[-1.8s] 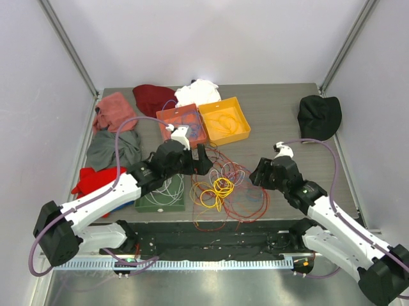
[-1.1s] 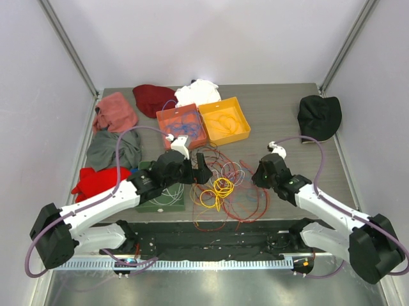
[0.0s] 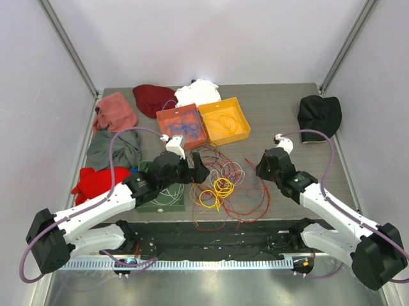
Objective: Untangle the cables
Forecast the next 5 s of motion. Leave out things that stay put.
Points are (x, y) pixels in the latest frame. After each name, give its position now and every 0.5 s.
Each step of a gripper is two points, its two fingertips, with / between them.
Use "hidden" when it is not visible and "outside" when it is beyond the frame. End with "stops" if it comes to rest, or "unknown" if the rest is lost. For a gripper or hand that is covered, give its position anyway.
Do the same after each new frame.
thick red cable: (237, 189) (237, 189) (237, 189) (237, 189) (237, 189) (244, 171) (252, 147) (257, 156) (243, 182) (240, 185) (240, 185)
thick yellow cable: (218, 193) (218, 193) (218, 193) (218, 193) (218, 193) (214, 193) (209, 194) stops
short white cable: (228, 175) (228, 175) (228, 175) (228, 175) (228, 175) (229, 171) (231, 166) (229, 169) stops
robot's left gripper: (189, 170)/(209, 171) (188, 171)/(208, 172) (188, 172)/(208, 173) (190, 177)/(210, 176) (189, 175)/(209, 174) (188, 176)/(207, 176) (184, 172)/(204, 171) (182, 172)/(202, 171) (180, 172)/(200, 171) (179, 173)/(200, 172) (195, 170)/(215, 171)
robot's right gripper: (258, 167)/(262, 168) (262, 171)/(267, 172) (268, 156)/(274, 158) (239, 171)/(245, 171) (232, 175)/(238, 175) (236, 172)/(237, 172) (262, 105)/(262, 105) (284, 109)/(285, 109) (260, 168)/(260, 168) (253, 171)/(265, 172) (248, 168)/(258, 169)

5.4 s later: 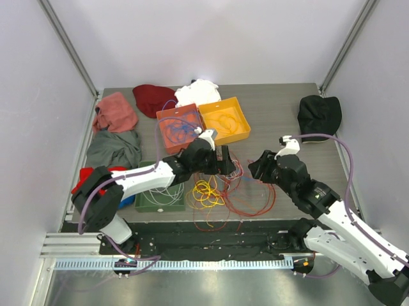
thick yellow cable: (208, 193) (208, 193) (208, 193) (208, 193) (208, 193) (208, 193) (208, 193) (208, 174) (207, 137) (205, 122) (229, 137)
thin yellow-orange cable: (202, 202) (202, 202) (202, 202) (202, 202) (202, 202) (202, 202) (202, 202) (204, 192) (208, 174) stops
robot's left gripper: (216, 167)/(235, 168) (189, 154)/(210, 152) (171, 154)/(191, 150) (204, 182)/(216, 182) (216, 180)/(224, 181) (216, 180)/(224, 181) (217, 181)/(223, 181) (220, 179)/(221, 179) (210, 95)/(210, 95) (219, 99)/(220, 99) (226, 98)/(227, 98)
robot's right gripper: (250, 165)/(260, 167) (255, 165)/(265, 166) (246, 168)/(257, 169) (233, 178)/(241, 177) (235, 175)/(243, 175) (236, 176)/(244, 175) (237, 176)/(244, 175) (238, 175)/(246, 175) (241, 173)/(248, 172) (243, 170)/(251, 169) (248, 168)/(256, 168)

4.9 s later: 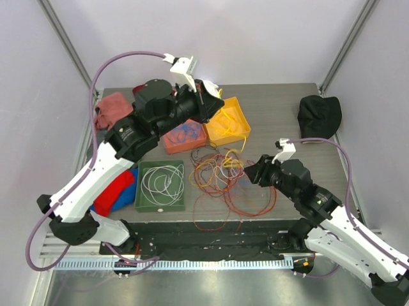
thick yellow cable: (231, 142) (219, 114) (216, 101) (222, 102) (223, 115) (223, 124) stops
robot's left gripper: (223, 101)/(224, 102) (227, 66)/(228, 66) (219, 52)/(219, 52) (221, 48)/(222, 48) (224, 80)/(225, 80) (225, 100)/(227, 100) (210, 100)/(231, 98) (189, 150)/(213, 153) (172, 169)/(195, 170) (169, 171)/(192, 171) (168, 171)/(191, 170)
robot's right gripper: (245, 169)/(253, 168) (257, 164)/(265, 163) (264, 164)/(274, 163) (263, 164)/(272, 164) (263, 164)/(272, 164) (261, 165)/(271, 165) (260, 165)/(269, 165) (252, 165)/(263, 165) (232, 176)/(242, 174) (215, 170)/(224, 168) (213, 162)/(219, 160)

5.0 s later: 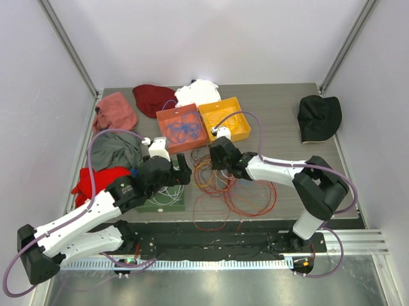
thin yellow-orange cable: (206, 173) (206, 173) (206, 173) (206, 173) (210, 171) (213, 169) (234, 112) (239, 112) (232, 119) (228, 116) (223, 105)
robot's left gripper: (168, 171)/(191, 170) (166, 171)/(188, 170) (164, 173)/(187, 171) (165, 175)/(187, 173) (165, 176)/(187, 175) (164, 176)/(186, 175) (171, 168)/(192, 167) (184, 157)/(203, 158) (168, 168)/(186, 168) (163, 173)/(181, 172) (164, 174)/(183, 173)
robot's right gripper: (213, 161)/(219, 160) (219, 149)/(228, 147) (219, 151)/(228, 149) (215, 162)/(224, 160) (216, 161)/(220, 160) (222, 153)/(222, 153) (283, 70)/(284, 70) (269, 94)/(269, 94) (249, 101)/(249, 101) (236, 88)/(236, 88) (236, 58)/(236, 58)

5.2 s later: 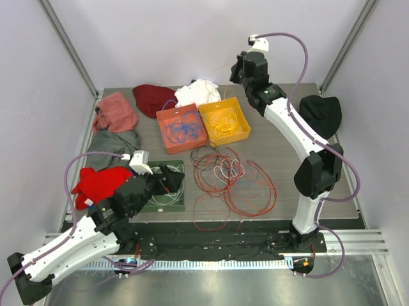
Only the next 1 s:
thin yellow-orange cable: (220, 101) (221, 118) (221, 120)
robot's right gripper: (234, 68)/(234, 68) (232, 89)/(233, 89) (230, 96)/(240, 99)

